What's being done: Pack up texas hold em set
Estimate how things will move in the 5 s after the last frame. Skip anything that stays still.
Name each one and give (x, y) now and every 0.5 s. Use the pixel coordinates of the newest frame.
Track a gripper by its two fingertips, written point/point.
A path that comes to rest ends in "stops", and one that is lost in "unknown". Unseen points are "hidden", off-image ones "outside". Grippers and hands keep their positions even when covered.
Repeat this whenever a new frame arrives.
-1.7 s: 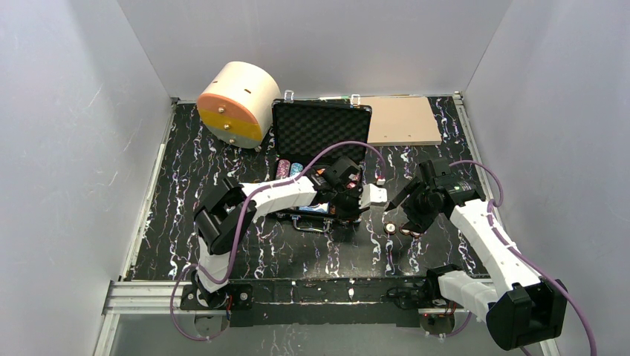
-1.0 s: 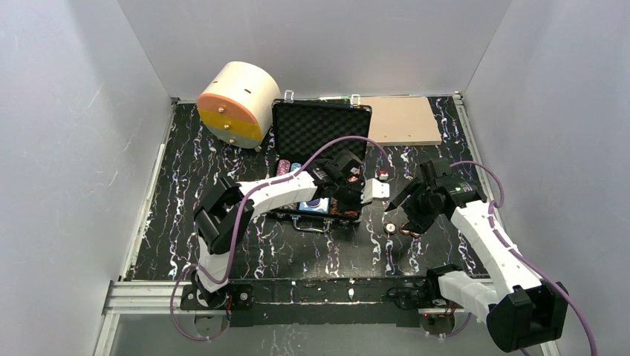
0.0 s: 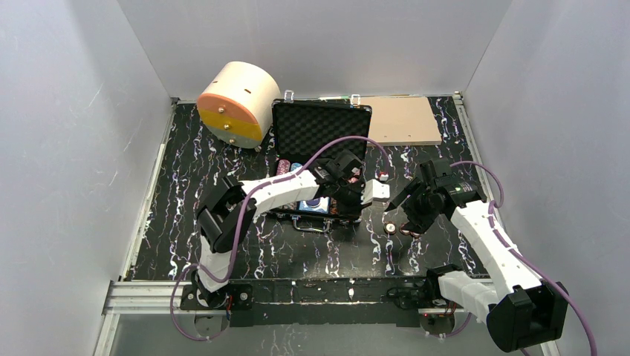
robot's left gripper: (361, 216)/(361, 216) (359, 213)/(359, 216) (357, 197)/(359, 211) (331, 178)/(347, 200) (321, 182)/(343, 196) (321, 182)/(343, 196) (311, 171)/(335, 182) (306, 174)/(329, 178) (306, 180)/(328, 183) stops
robot's right gripper: (387, 209)/(402, 226) (387, 209)/(402, 227) (385, 208)/(400, 225) (364, 204)/(369, 210) (356, 211)/(360, 215) (354, 214)/(358, 218) (357, 198)/(369, 207) (392, 211)/(414, 226) (385, 223)/(405, 238) (385, 223)/(402, 237) (385, 223)/(398, 233)

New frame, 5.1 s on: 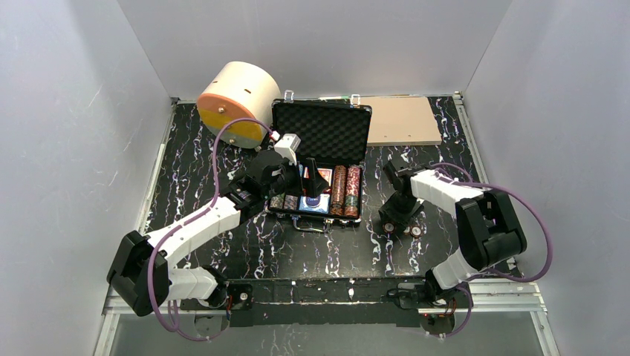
brown poker chip: (389, 227) (388, 226) (382, 215) (377, 211) (373, 209) (371, 208) hidden hidden hidden hidden hidden
robot's left gripper: (306, 181)/(328, 182) (310, 184)/(331, 185) (330, 202)/(348, 201) (363, 218)/(372, 218) (371, 210)/(373, 210) (362, 210)/(362, 210) (341, 208)/(341, 208) (340, 216)/(340, 216) (338, 214)/(339, 214) (337, 215)/(337, 216) (333, 214)/(333, 214)
robot's right gripper: (385, 223)/(396, 232) (385, 222)/(394, 231) (379, 209)/(387, 220) (373, 206)/(379, 219) (369, 203)/(375, 216) (369, 192)/(381, 218) (380, 196)/(392, 221) (378, 198)/(390, 223) (378, 202)/(390, 227) (377, 200)/(389, 225) (378, 197)/(388, 221)

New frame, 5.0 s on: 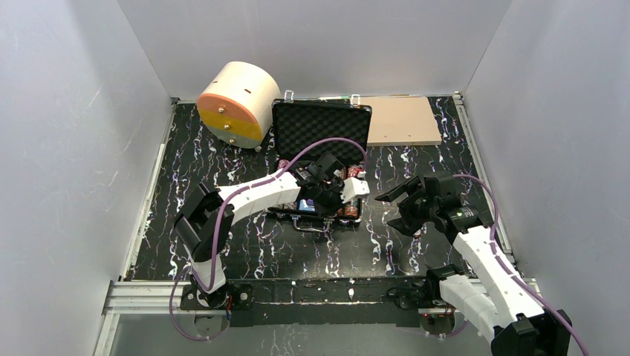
robot's left gripper: (333, 214)/(333, 214) (339, 206)/(339, 206) (340, 204)/(340, 204) (327, 188)/(327, 188) (325, 191)/(325, 191) (324, 192)/(324, 192) (326, 193)/(326, 193) (333, 202)/(333, 202) (332, 210)/(332, 210) (333, 208)/(334, 211) (333, 194)/(337, 205)
robot's right gripper: (378, 197)/(388, 221) (377, 196)/(388, 220) (376, 196)/(387, 219) (358, 211)/(361, 214) (341, 210)/(341, 210) (333, 213)/(334, 213) (336, 213)/(337, 213) (339, 211)/(340, 211) (340, 212)/(341, 212) (345, 206)/(346, 206) (376, 202)/(395, 213)

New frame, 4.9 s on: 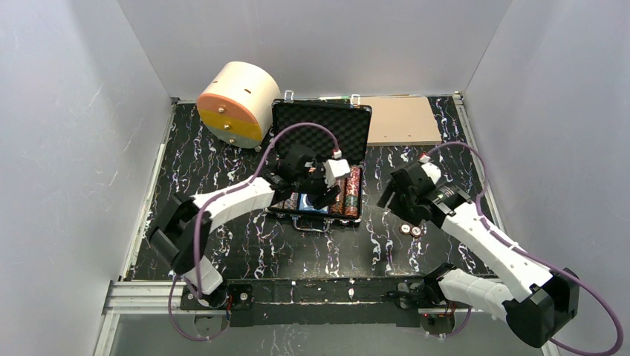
brown poker chip: (405, 229) (405, 229) (405, 229) (405, 229) (405, 229) (407, 229) (408, 229) (408, 229) (408, 229) (405, 224) (397, 216)
brown poker chip: (415, 231) (415, 231) (415, 231) (415, 231) (414, 231) (412, 230) (411, 229) (410, 229) (409, 229) (406, 224) (398, 216)
robot's left gripper: (332, 190)/(337, 202) (311, 161)/(332, 180) (306, 168)/(327, 186) (305, 170)/(326, 188) (305, 170)/(326, 188) (305, 170)/(326, 188) (300, 170)/(323, 186) (294, 167)/(319, 179) (300, 175)/(324, 185) (318, 193)/(338, 197) (357, 225)/(374, 228)
robot's right gripper: (379, 203)/(400, 215) (407, 218)/(429, 235) (404, 217)/(424, 236) (399, 214)/(421, 232) (398, 216)/(415, 231) (401, 220)/(423, 238) (403, 227)/(417, 237) (399, 223)/(418, 236) (403, 228)/(414, 235) (401, 223)/(412, 231) (391, 214)/(400, 224)

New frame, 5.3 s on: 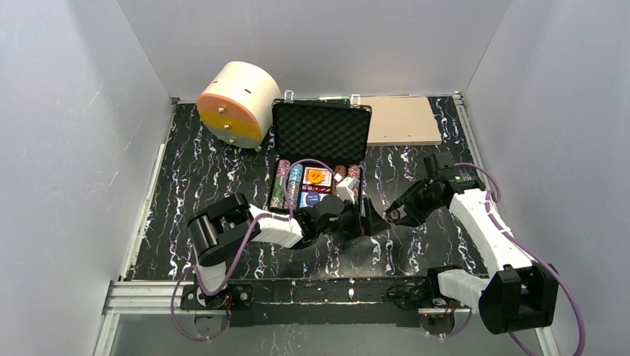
brown poker chip: (393, 214) (390, 212) (383, 211) hidden hidden hidden hidden hidden hidden (350, 211) (350, 211)
brown poker chip: (394, 214) (391, 212) (383, 211) hidden hidden hidden hidden hidden hidden (350, 212) (350, 212)
robot's left gripper: (373, 224)/(390, 225) (389, 214)/(393, 213) (388, 214)/(388, 214) (352, 206)/(352, 206) (336, 217)/(336, 217) (336, 215)/(336, 215) (337, 211)/(337, 211) (334, 213)/(334, 213) (337, 204)/(339, 215) (327, 183)/(333, 197) (312, 175)/(328, 185)
robot's right gripper: (388, 211)/(396, 222) (386, 209)/(394, 221) (383, 199)/(398, 220) (388, 196)/(404, 218) (389, 204)/(405, 225) (388, 202)/(403, 223) (387, 202)/(403, 223) (387, 202)/(403, 223) (387, 202)/(402, 223) (371, 197)/(380, 209) (338, 203)/(339, 204)

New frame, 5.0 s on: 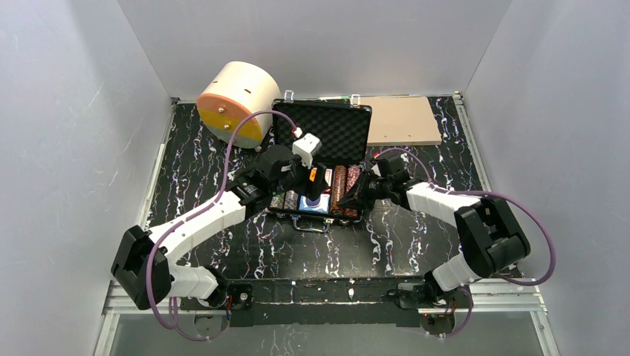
robot's left gripper: (311, 174)/(328, 184) (308, 177)/(331, 187) (307, 180)/(329, 190) (308, 181)/(330, 191) (307, 181)/(329, 192) (307, 182)/(329, 192) (305, 181)/(327, 192) (296, 177)/(321, 186) (268, 137)/(299, 136) (262, 126)/(294, 119) (262, 129)/(293, 122)
robot's right gripper: (337, 203)/(338, 204) (336, 206)/(338, 208) (332, 192)/(334, 194) (331, 208)/(332, 209) (330, 206)/(332, 208) (327, 203)/(329, 204) (332, 213)/(332, 213) (334, 189)/(338, 191) (332, 104)/(354, 103) (309, 116)/(327, 100) (313, 121)/(324, 106)

